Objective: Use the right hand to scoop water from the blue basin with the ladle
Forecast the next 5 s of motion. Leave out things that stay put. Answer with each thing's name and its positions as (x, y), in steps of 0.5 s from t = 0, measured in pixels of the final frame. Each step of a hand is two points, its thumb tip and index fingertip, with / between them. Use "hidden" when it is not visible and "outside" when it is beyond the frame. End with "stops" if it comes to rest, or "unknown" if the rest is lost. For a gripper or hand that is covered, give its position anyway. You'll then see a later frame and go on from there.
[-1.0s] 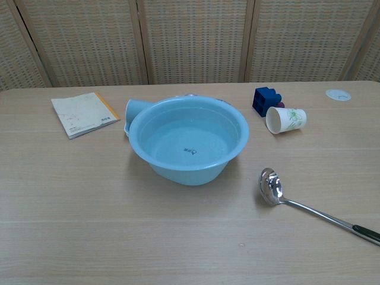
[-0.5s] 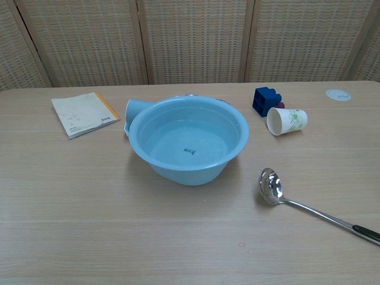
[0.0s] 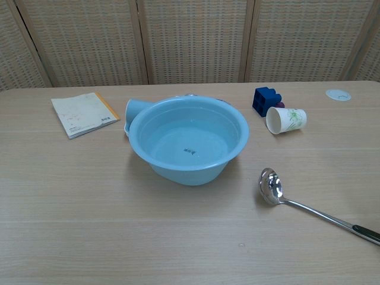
steel ladle with black handle: (321, 214) (321, 214) (321, 214) (321, 211) (323, 207) (323, 206) (323, 205) (323, 205) (323, 207) (322, 207) (316, 201)
five-fingered robot hand: outside (379, 229)/(372, 198) (364, 236)/(353, 208) (371, 234)/(360, 209) (376, 223)/(366, 202) (367, 219)/(360, 202) (362, 219)/(356, 205) (362, 221)/(357, 208) (363, 221)/(359, 210) (364, 214)/(359, 203) (363, 198)/(357, 187)

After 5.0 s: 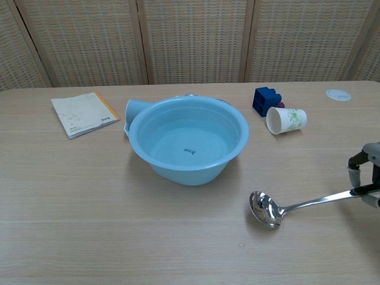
steel ladle with black handle: (316, 201) (313, 187) (309, 158) (276, 106) (239, 92) (231, 101) (226, 109) (218, 123) (217, 135) (233, 128) (226, 113)
five-fingered robot hand: (363, 198)/(357, 187) (373, 177)/(366, 166) (372, 125)/(361, 115) (330, 78)/(322, 69) (286, 64)/(279, 56) (266, 73)/(261, 66) (252, 80)/(245, 74) (240, 97)/(234, 91) (243, 109)/(236, 102) (261, 105)/(254, 97) (262, 90)/(256, 82)

